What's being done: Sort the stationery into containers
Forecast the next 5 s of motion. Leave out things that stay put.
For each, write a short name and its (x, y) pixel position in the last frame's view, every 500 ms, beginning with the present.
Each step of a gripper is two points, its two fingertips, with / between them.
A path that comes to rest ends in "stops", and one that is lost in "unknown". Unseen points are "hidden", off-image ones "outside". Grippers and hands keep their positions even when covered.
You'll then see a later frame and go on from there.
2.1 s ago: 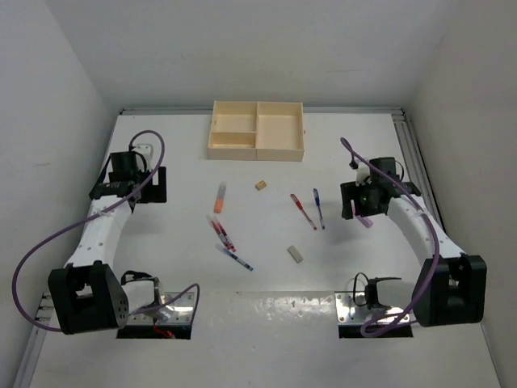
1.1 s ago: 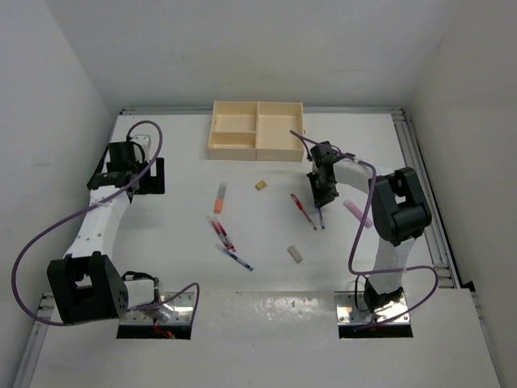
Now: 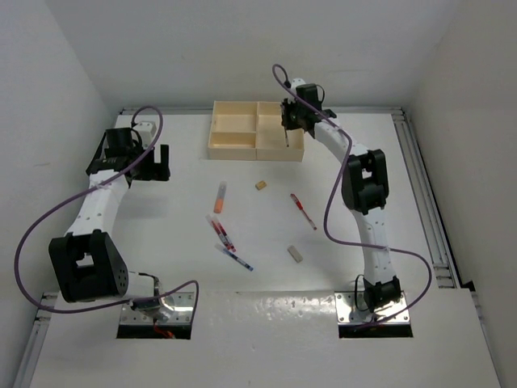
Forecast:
red ballpoint pen: (304, 212) (304, 212) (304, 212) (304, 212) (295, 195) (287, 123) (286, 121) (283, 134) (278, 135) stops
robot's left gripper: (141, 171)/(168, 173) (139, 172)/(167, 173) (131, 165)/(160, 167) (130, 174)/(159, 177) (129, 176)/(159, 179) (135, 175)/(163, 178) (135, 171)/(163, 174) (180, 181)/(194, 200) (223, 236)/(219, 255) (226, 243)/(222, 254) (223, 248)/(219, 258)
robot's right gripper: (285, 122)/(285, 122) (280, 125)/(294, 123) (299, 187)/(309, 183) (305, 227)/(315, 222) (304, 216)/(304, 215) (283, 99)/(283, 99) (287, 133)/(288, 133) (284, 131)/(296, 131) (303, 192)/(312, 189) (306, 198)/(315, 196) (306, 200)/(315, 198)

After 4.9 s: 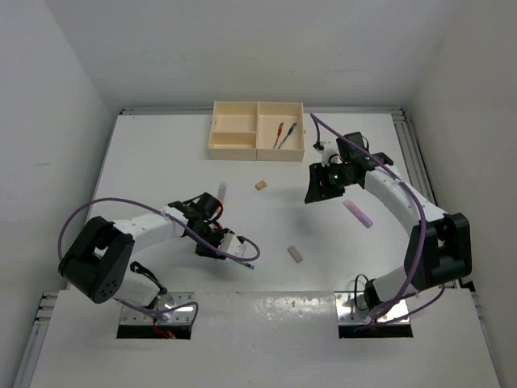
blue gel pen with clear cap: (234, 258) (234, 261) (254, 235) (261, 230) (262, 229) (262, 231) (266, 223) (272, 164) (292, 117) (284, 132) (269, 134)
robot's left gripper: (222, 249)/(218, 258) (224, 252)/(222, 255) (240, 227)/(238, 231) (245, 225)/(244, 229) (246, 222)/(245, 226) (246, 224)/(245, 228) (249, 215)/(247, 220) (233, 177)/(239, 206) (204, 168)/(222, 189) (199, 186)/(211, 207) (207, 214)/(205, 228)
robot's right gripper: (306, 200)/(316, 199) (303, 203)/(311, 200) (274, 218)/(283, 212) (262, 236)/(268, 231) (258, 238)/(265, 235) (257, 227)/(264, 223) (264, 231)/(265, 230) (272, 170)/(273, 169) (285, 116)/(286, 116) (280, 131)/(290, 131) (280, 122)/(291, 122)

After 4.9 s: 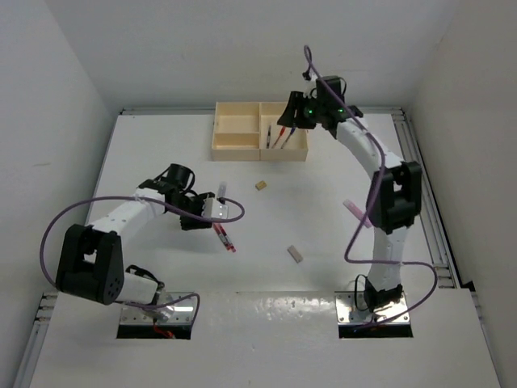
red gel pen with clear cap: (218, 232) (218, 232) (221, 237) (229, 248) (236, 254) (259, 227) (261, 229) (265, 200) (279, 133) (282, 129) (283, 132)
robot's left gripper: (206, 212)/(205, 228) (212, 213)/(208, 225) (210, 221)/(208, 227) (213, 236)/(211, 239) (220, 239)/(217, 243) (241, 213)/(239, 217) (242, 215)/(240, 219) (243, 193)/(237, 222) (218, 171)/(227, 199) (215, 187)/(221, 214) (225, 216)/(218, 233)
robot's right gripper: (279, 123)/(290, 124) (294, 170)/(302, 171) (295, 170)/(302, 170) (292, 180)/(298, 180) (282, 219)/(292, 217) (265, 236)/(275, 233) (262, 239)/(269, 236) (267, 224)/(267, 224) (284, 124)/(285, 124) (282, 139)/(285, 139) (278, 131)/(290, 132)

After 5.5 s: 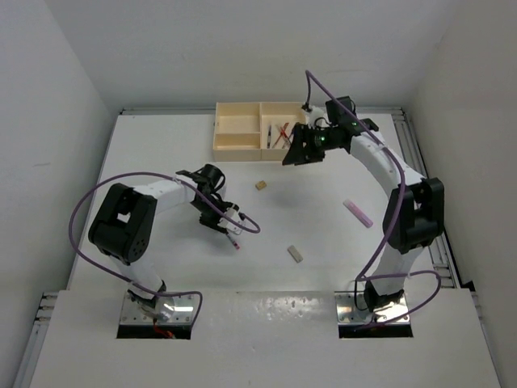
red gel pen with clear cap: (284, 135) (284, 135) (284, 135) (284, 135) (284, 135) (284, 135) (286, 135) (300, 135) stops
red gel pen with clear cap: (225, 234) (242, 227) (261, 220) (270, 212) (277, 172) (282, 131) (268, 132) (265, 135) stops
robot's left gripper: (227, 219)/(221, 229) (224, 227)/(221, 230) (252, 215)/(250, 218) (263, 213)/(261, 217) (260, 180)/(256, 211) (207, 156)/(225, 178) (191, 174)/(213, 186) (197, 195)/(215, 201) (212, 189)/(231, 195) (220, 192)/(229, 195) (224, 197)/(227, 202)
robot's right gripper: (284, 162)/(294, 163) (284, 192)/(292, 193) (265, 221)/(275, 220) (263, 233)/(267, 232) (269, 193)/(270, 193) (280, 121)/(281, 122) (272, 128)/(286, 128) (289, 122)/(304, 121) (333, 161)/(348, 164) (350, 179)/(365, 182) (348, 204)/(364, 205)

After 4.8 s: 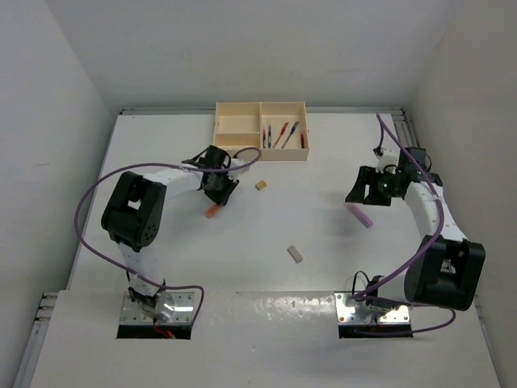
orange highlighter: (219, 205) hidden hidden hidden (236, 123) stops
pink highlighter: (358, 213) (358, 213) (358, 213) (358, 213) (358, 213) (360, 213) (349, 204) (310, 183) (273, 174) (262, 173) (248, 149)
robot's left gripper: (222, 199)/(226, 203) (232, 149)/(234, 155) (244, 110)/(246, 116) (238, 100)/(246, 117) (230, 79)/(246, 99) (219, 128)/(233, 145) (215, 154)/(230, 165) (223, 170)/(237, 170) (238, 160)/(251, 160) (247, 163)/(260, 163) (255, 160)/(257, 159)
robot's right gripper: (347, 199)/(362, 201) (350, 207)/(366, 208) (349, 211)/(364, 213) (351, 214)/(365, 216) (356, 219)/(371, 218) (354, 215)/(368, 212) (360, 214)/(363, 213) (300, 177)/(303, 176) (272, 174)/(275, 173) (260, 173)/(263, 171) (257, 174)/(262, 171)

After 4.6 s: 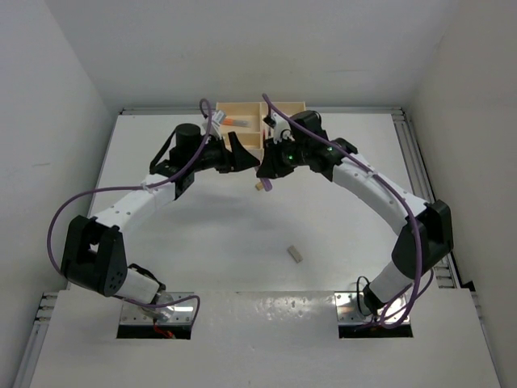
pink highlighter: (262, 174) (246, 146) (236, 128) hidden (237, 124) stops
grey eraser: (295, 254) (295, 254) (295, 254) (295, 254) (295, 254) (295, 254) (293, 244) (291, 231) (269, 157) (250, 126) hidden
robot's left gripper: (248, 162)/(260, 162) (253, 159)/(255, 158) (236, 104)/(239, 107) (246, 104)/(248, 107) (239, 92)/(251, 110) (202, 95)/(219, 108) (176, 147)/(195, 152) (176, 160)/(195, 163) stops
robot's right gripper: (259, 173)/(262, 172) (254, 175)/(267, 169) (308, 158)/(326, 155) (317, 181)/(334, 180) (312, 196)/(328, 195) (291, 229)/(304, 222) (289, 255)/(301, 245) (295, 250)/(297, 249) (272, 136)/(274, 135) (247, 130)/(248, 129) (240, 133)/(250, 127)

